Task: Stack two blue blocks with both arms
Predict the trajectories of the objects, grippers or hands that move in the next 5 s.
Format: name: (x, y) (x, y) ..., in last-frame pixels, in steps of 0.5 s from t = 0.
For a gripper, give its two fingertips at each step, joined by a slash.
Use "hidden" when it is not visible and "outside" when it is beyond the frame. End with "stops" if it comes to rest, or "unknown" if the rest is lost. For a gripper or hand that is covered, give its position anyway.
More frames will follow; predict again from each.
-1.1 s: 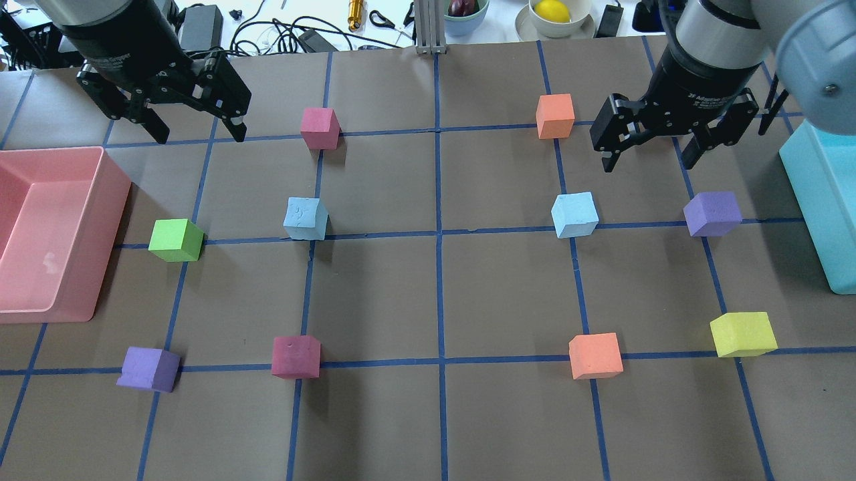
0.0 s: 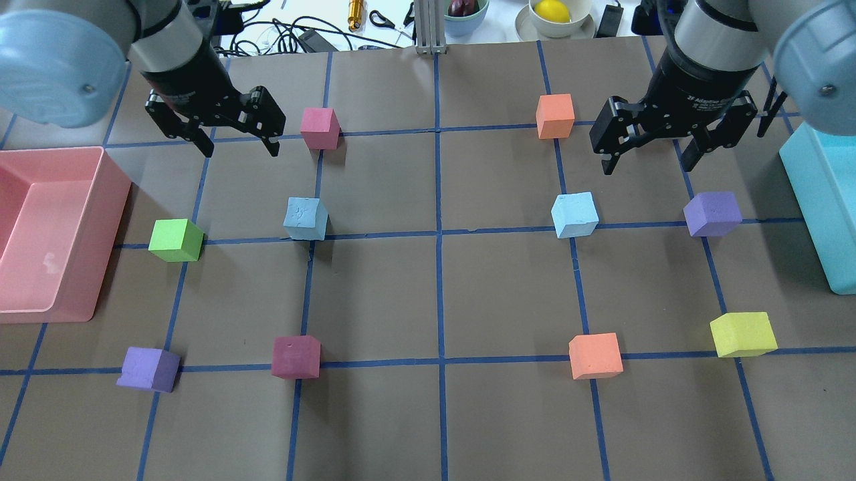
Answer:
light blue block: (306, 219) (306, 219) (306, 219) (306, 219) (307, 219) (310, 219) (309, 211) (307, 204) (305, 192) (302, 176) (314, 162)
light blue block: (574, 215) (574, 215) (574, 215) (574, 215) (574, 215) (573, 213) (523, 198) (474, 184) (450, 182) (444, 189) (439, 195)
robot's left gripper: (214, 153)/(274, 152) (254, 178)/(304, 177) (273, 199)/(320, 198) (286, 216)/(330, 216) (289, 222)/(332, 222) (298, 221)/(326, 221) (299, 218)/(322, 218) (296, 210)/(320, 211) (293, 194)/(317, 194) (288, 176)/(313, 176) (302, 165)/(327, 165)
robot's right gripper: (608, 169)/(680, 167) (594, 171)/(660, 169) (569, 175)/(624, 172) (556, 204)/(604, 202) (553, 216)/(598, 215) (559, 215)/(588, 214) (528, 180)/(558, 182) (457, 171)/(486, 174) (434, 186)/(461, 187) (431, 191)/(457, 193) (427, 197)/(453, 198)

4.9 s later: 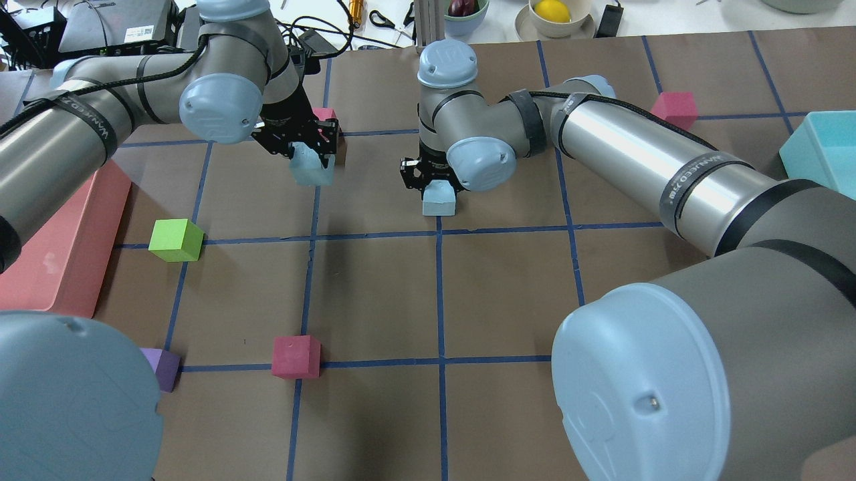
light blue block: (313, 163) (319, 158) (327, 160) (371, 160) (412, 166) (432, 172) stops
robot's left gripper: (300, 166)/(325, 166) (306, 160)/(331, 160) (315, 162)/(341, 161) (358, 163)/(384, 160) (403, 166)/(430, 164) (420, 176)/(446, 173) (424, 180)/(449, 178) (415, 178)/(461, 173) (389, 146)/(439, 141) (298, 115)/(353, 114) (223, 122)/(286, 120)
robot's right gripper: (427, 197)/(454, 198) (422, 197)/(458, 199) (428, 161)/(475, 166) (494, 130)/(549, 136) (559, 163)/(619, 166) (599, 170)/(668, 171) (602, 173)/(673, 174) (606, 176)/(678, 175) (606, 170)/(679, 167) (599, 172)/(671, 170) (600, 173)/(672, 171)

